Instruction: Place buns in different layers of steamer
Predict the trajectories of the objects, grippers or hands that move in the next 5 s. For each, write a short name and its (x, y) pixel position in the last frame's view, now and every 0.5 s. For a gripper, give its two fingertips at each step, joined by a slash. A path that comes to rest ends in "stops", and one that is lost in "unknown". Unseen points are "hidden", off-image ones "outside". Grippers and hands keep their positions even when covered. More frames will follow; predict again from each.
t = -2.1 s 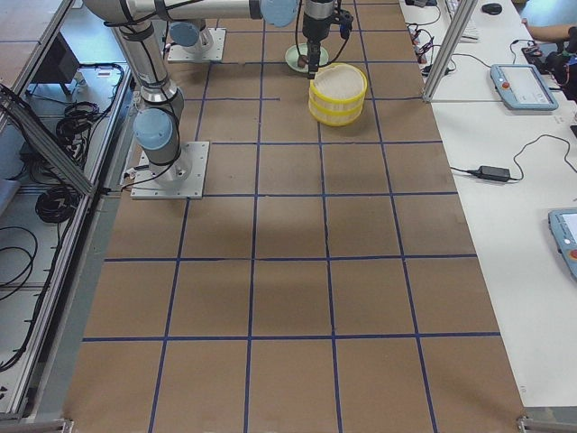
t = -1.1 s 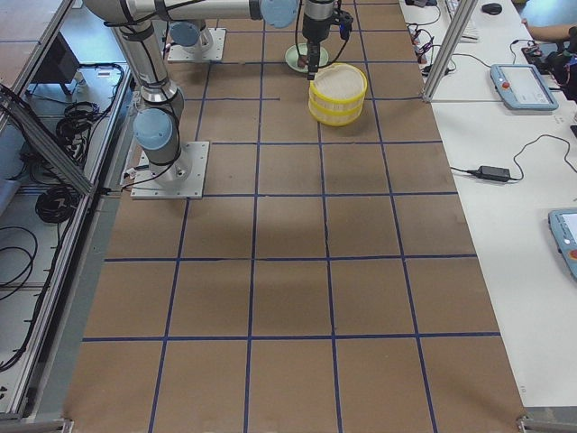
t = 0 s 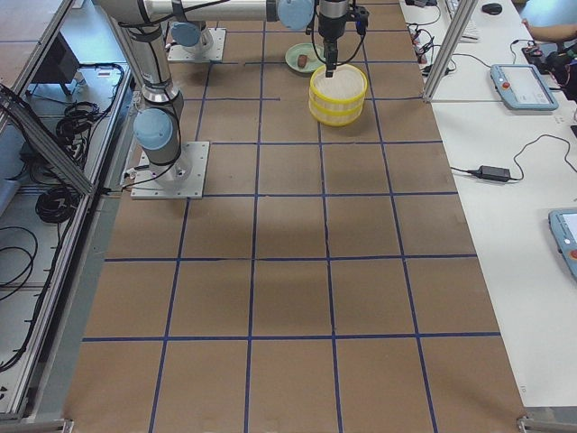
yellow steamer layer: (338, 88) (338, 88) (338, 88) (338, 88) (336, 88) (334, 88) (335, 97) (337, 116) (336, 131) (335, 143) (335, 143)
robot's left gripper: (308, 21)/(308, 33) (311, 39)/(312, 50) (312, 44)/(313, 55) (313, 46)/(314, 54) (315, 48)/(315, 50) (321, 24)/(321, 25) (310, 1)/(311, 2) (310, 6)/(310, 6) (329, 41)/(329, 42) (340, 74)/(341, 75) (338, 81)/(342, 85)
robot's right gripper: (327, 58)/(329, 76) (335, 74)/(337, 93) (345, 82)/(347, 100) (342, 90)/(342, 106) (337, 100)/(337, 109) (335, 104)/(335, 105) (335, 105)/(335, 106) (343, 137)/(343, 139) (341, 159)/(341, 161) stops

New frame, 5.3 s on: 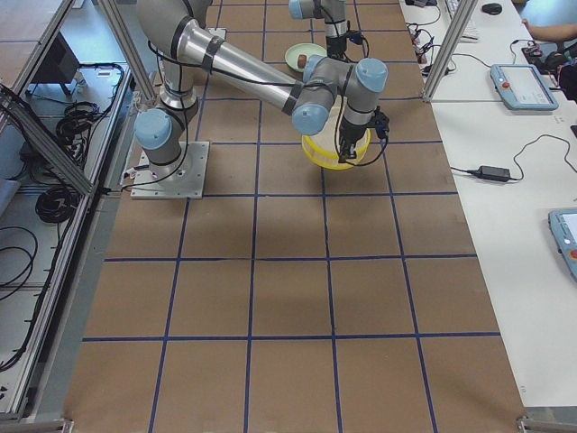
yellow steamer layer: (335, 143) (335, 143) (336, 133) (338, 121) (339, 109) (339, 97) (340, 84) (338, 81) (335, 85) stops
robot's left gripper: (336, 78)/(343, 84) (339, 66)/(345, 73) (341, 61)/(347, 68) (339, 48)/(345, 54) (328, 23)/(332, 30) (309, 34)/(312, 43) (304, 45)/(306, 55) (305, 54)/(308, 63) (305, 59)/(307, 62) (306, 39)/(306, 40) (302, 9)/(302, 10)
robot's right gripper: (341, 160)/(342, 162) (341, 160)/(341, 162) (341, 158)/(341, 160) (341, 152)/(341, 154) (340, 126)/(340, 128) (337, 96)/(337, 97) (335, 91)/(335, 93) (334, 98)/(334, 99) (332, 101)/(331, 102) stops

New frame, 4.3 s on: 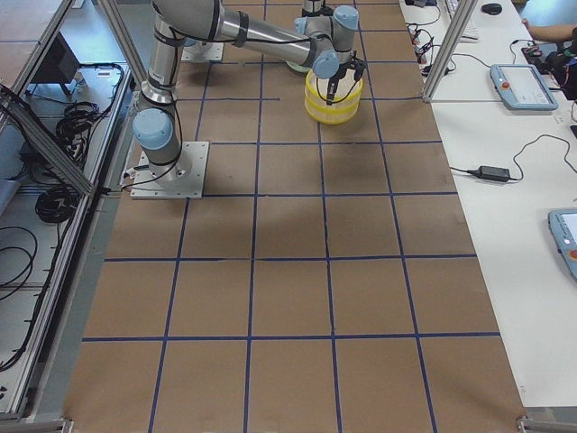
brown bun: hidden hidden hidden hidden (347, 55) (345, 63) (342, 74) stops
robot's left gripper: (306, 52)/(307, 53) (303, 18)/(304, 19) (306, 12)/(306, 13) (322, 31)/(323, 31) (344, 49)/(345, 49) (352, 56)/(355, 56) (347, 49)/(359, 49) (335, 27)/(341, 35) outside/(309, 0) outside outside
robot's right gripper: (330, 102)/(330, 104) (330, 103)/(329, 104) (337, 88)/(335, 101) (336, 67)/(333, 84) (324, 49)/(322, 67) (320, 47)/(324, 66) (319, 48)/(323, 68) (318, 49)/(322, 69) stops

